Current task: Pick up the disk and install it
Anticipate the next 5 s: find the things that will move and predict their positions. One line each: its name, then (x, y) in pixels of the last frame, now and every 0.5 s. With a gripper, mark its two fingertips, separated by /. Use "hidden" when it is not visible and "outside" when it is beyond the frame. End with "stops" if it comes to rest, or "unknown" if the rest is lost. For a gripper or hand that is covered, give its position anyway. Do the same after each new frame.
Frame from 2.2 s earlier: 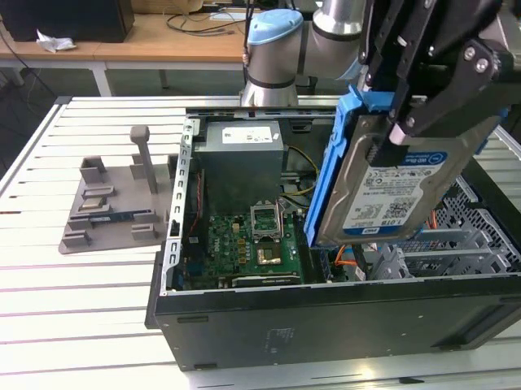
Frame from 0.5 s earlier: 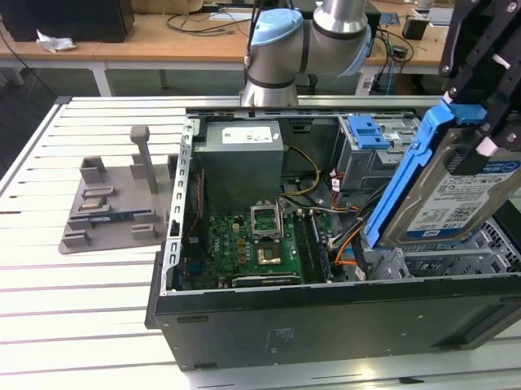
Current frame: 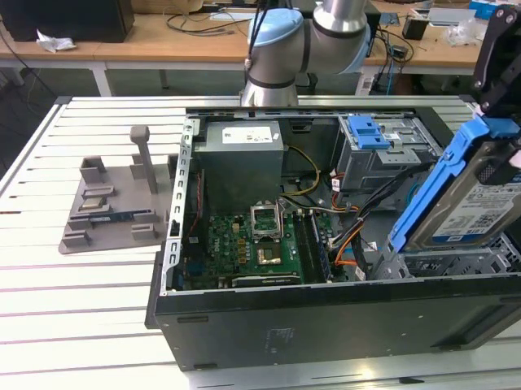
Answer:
hard disk in blue caddy: (475, 188) (482, 186) (482, 186) (476, 188) (474, 191) (472, 194) (469, 197) (462, 206) (458, 211) (454, 217) (453, 219)
black two-finger gripper: (493, 181)/(484, 168) (499, 177)/(491, 165) (497, 177)/(490, 165) (491, 180)/(484, 168) (488, 183)/(480, 171) (485, 186)/(477, 174) (481, 189)/(474, 177) (474, 198)/(467, 186) (469, 205)/(462, 193) (465, 212)/(458, 199) (463, 214)/(457, 202)

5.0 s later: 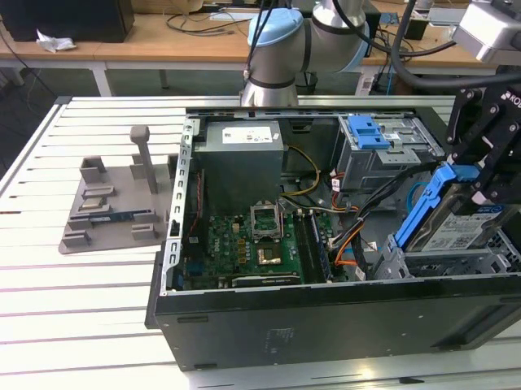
hard disk in blue caddy: (453, 219) (453, 219) (447, 228) (430, 254) (427, 259) stops
black two-finger gripper: (463, 214)/(457, 202) (463, 214)/(456, 202) (465, 216)/(446, 198) (463, 215)/(441, 196) (457, 210)/(444, 199) (451, 205)/(449, 202) (452, 204)/(450, 201) (459, 201)/(457, 198) (464, 204)/(462, 200) (467, 207)/(465, 203) (466, 207)/(464, 204)

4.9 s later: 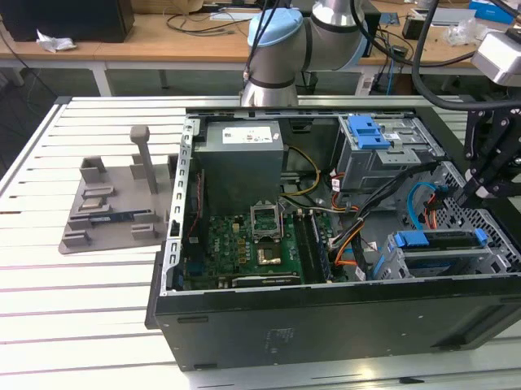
black two-finger gripper: (466, 207)/(464, 204) (466, 208)/(463, 203) (469, 210)/(460, 200) (471, 212)/(457, 196) (465, 196)/(453, 184) (459, 193)/(449, 183) (453, 194)/(445, 184) (449, 196)/(444, 188) (446, 197)/(443, 193) (449, 201)/(446, 197) (454, 210)/(452, 206)

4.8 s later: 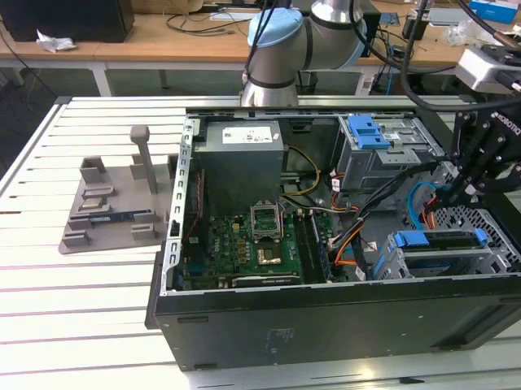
red and orange power cable: (432, 211) (437, 215) (440, 219) (442, 221) stops
black two-finger gripper: (452, 205)/(449, 201) (458, 218)/(455, 214) (462, 228)/(459, 224) (462, 232)/(459, 228) (462, 233)/(459, 229) (462, 233)/(460, 229) (462, 233)/(460, 229) (462, 233)/(460, 229) (462, 235)/(459, 231) (461, 236)/(458, 232) (466, 229)/(463, 225)

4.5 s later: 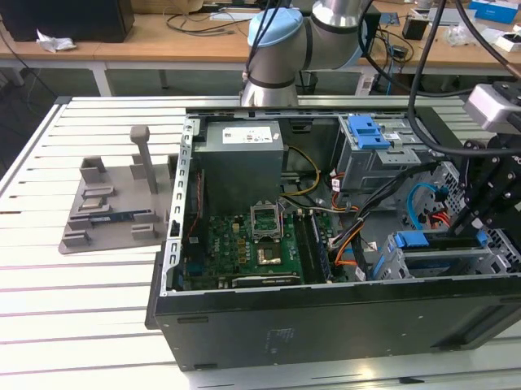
black two-finger gripper: (461, 236)/(458, 232) (466, 229)/(463, 225) (471, 221)/(468, 217) (476, 214)/(473, 210) (478, 208)/(475, 204) (480, 209)/(474, 203) (484, 211)/(472, 201) (475, 206)/(461, 191) (466, 203)/(451, 184) (453, 204)/(441, 188) (447, 203)/(440, 193)

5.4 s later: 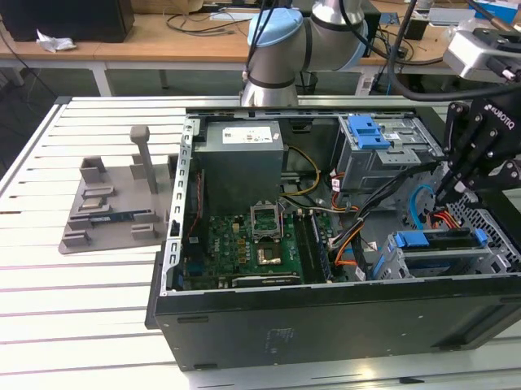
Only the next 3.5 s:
blue SATA data cable: (422, 203) (423, 207) (424, 211) (425, 212) stops
black two-finger gripper: (444, 202)/(441, 198) (447, 214)/(443, 210) (449, 223)/(445, 219) (449, 227)/(446, 223) (449, 231)/(446, 227) (449, 234)/(446, 230) (450, 236)/(446, 231) (452, 240)/(444, 228)

